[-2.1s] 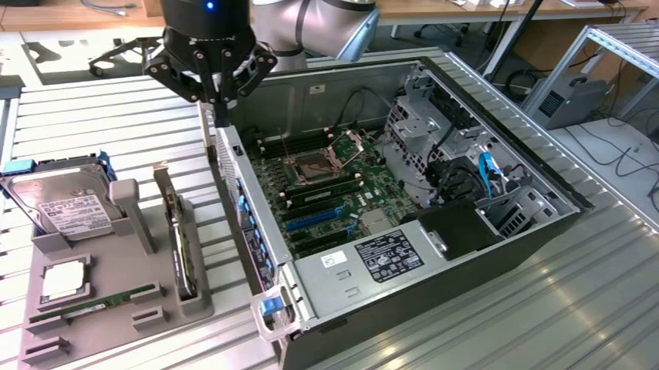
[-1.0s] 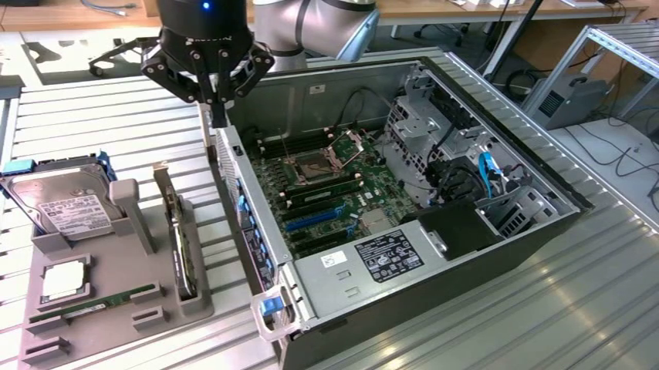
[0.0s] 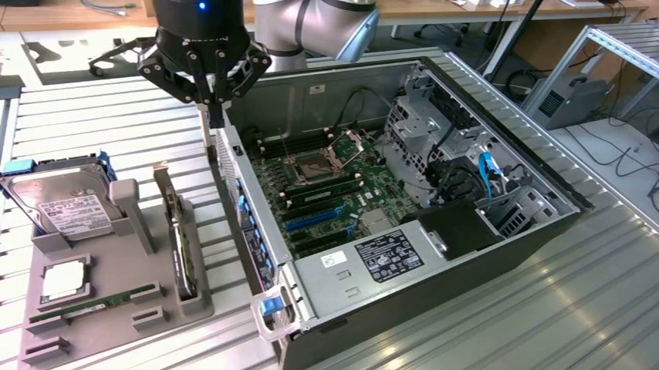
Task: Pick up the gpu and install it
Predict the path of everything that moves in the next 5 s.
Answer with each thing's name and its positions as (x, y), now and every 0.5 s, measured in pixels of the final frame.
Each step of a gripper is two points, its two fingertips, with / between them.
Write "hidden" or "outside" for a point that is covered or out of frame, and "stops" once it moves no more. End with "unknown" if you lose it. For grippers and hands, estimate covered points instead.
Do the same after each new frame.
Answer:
gripper: (218, 122)/(217, 122) (216, 122)/(216, 122) (212, 123)/(211, 123) (202, 125)/(201, 125) (186, 127)/(186, 127) (179, 129)/(178, 129) (172, 130)/(171, 130) (167, 131)/(167, 131) stops

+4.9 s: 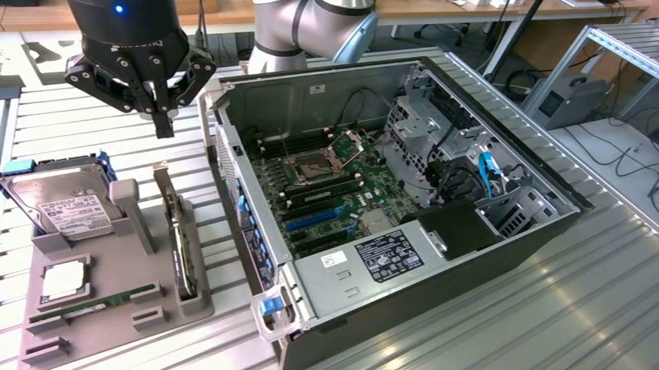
gripper: (167, 131)/(166, 131) (168, 135)/(167, 135) (168, 137)/(168, 137) (169, 139)/(168, 139) (169, 141)/(169, 141) (170, 142)/(169, 142) (170, 144)/(169, 144) stops

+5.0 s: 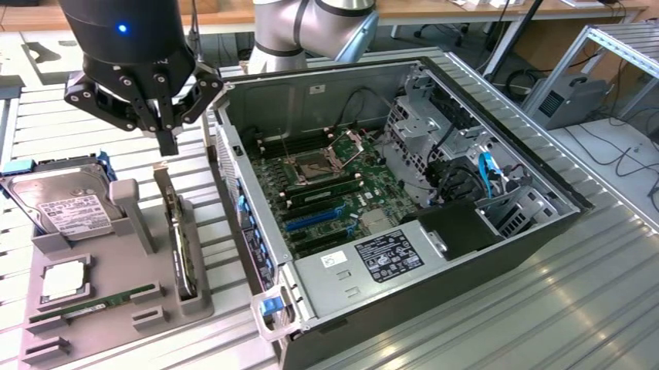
gripper: (171, 149)/(171, 149) (172, 150)/(171, 150) (172, 151)/(171, 152) (172, 153)/(172, 153) (172, 154)/(172, 154) (173, 155)/(172, 156) (173, 158)/(173, 158) (174, 159)/(173, 160) stops

